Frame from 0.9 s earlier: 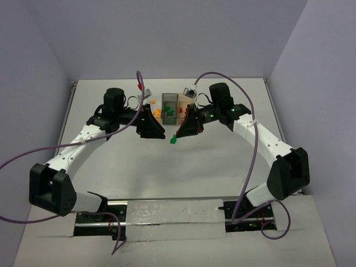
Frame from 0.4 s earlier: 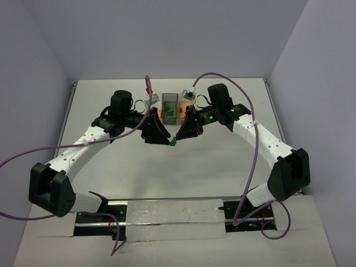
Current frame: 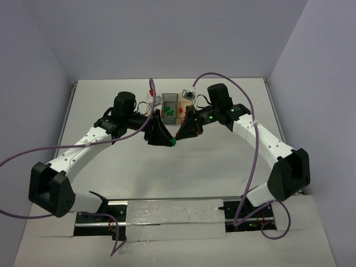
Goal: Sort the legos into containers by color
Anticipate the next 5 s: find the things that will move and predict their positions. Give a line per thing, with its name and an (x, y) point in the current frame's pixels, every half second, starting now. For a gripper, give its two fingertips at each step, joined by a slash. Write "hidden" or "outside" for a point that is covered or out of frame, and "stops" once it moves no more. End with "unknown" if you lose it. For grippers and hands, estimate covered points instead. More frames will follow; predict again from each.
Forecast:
green lego brick: (173, 142) (173, 142) (173, 142) (169, 139) (164, 118) (167, 108) (169, 107) (167, 114) stops
red lego brick: (177, 136) (177, 136) (177, 136) (179, 135) (186, 130) hidden hidden hidden hidden hidden (181, 107)
robot's left gripper: (173, 138)/(173, 144) (173, 139)/(174, 143) (174, 141)/(174, 142) (168, 136)/(168, 137) (164, 117)/(165, 118) (167, 104)/(168, 105) (163, 96)/(173, 98) (139, 80)/(155, 83) (120, 95)/(136, 94) (117, 99)/(133, 99) (111, 110)/(127, 110)
robot's right gripper: (176, 138)/(175, 137) (175, 138)/(175, 137) (175, 138)/(175, 137) (178, 136)/(178, 135) (184, 131)/(185, 130) (190, 122)/(191, 121) (192, 113)/(194, 112) (187, 103)/(189, 102) (182, 104)/(188, 103) (183, 103)/(196, 100) (212, 114)/(229, 110)

